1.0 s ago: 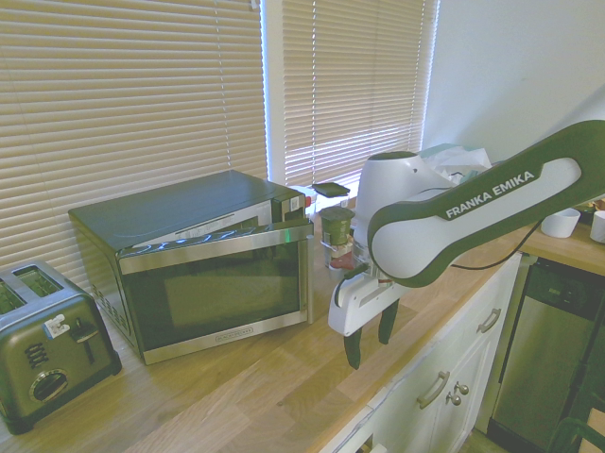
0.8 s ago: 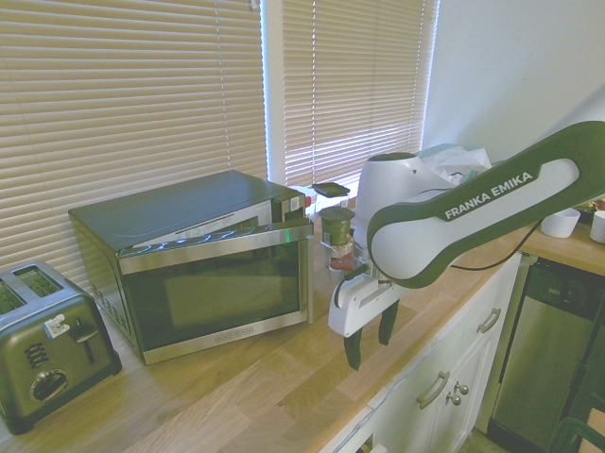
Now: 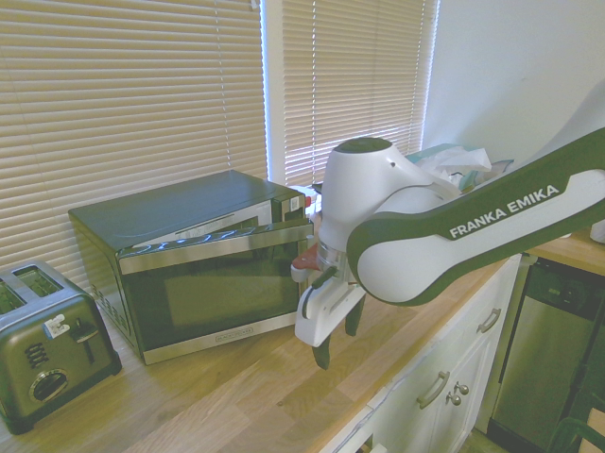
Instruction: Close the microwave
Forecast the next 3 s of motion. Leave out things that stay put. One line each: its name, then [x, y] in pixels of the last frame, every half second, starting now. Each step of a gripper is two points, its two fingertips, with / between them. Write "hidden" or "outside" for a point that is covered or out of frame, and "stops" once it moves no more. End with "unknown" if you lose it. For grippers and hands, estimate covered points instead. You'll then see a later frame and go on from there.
microwave door: [223, 289] [223, 289] [222, 288] [215, 282] [206, 275] stops
robot gripper: [324, 368]/[351, 336] [281, 326]/[313, 298] [253, 292]/[289, 269] [232, 274]/[270, 254] [219, 263]/[257, 244] [233, 271]/[270, 253] [293, 295]/[324, 278]

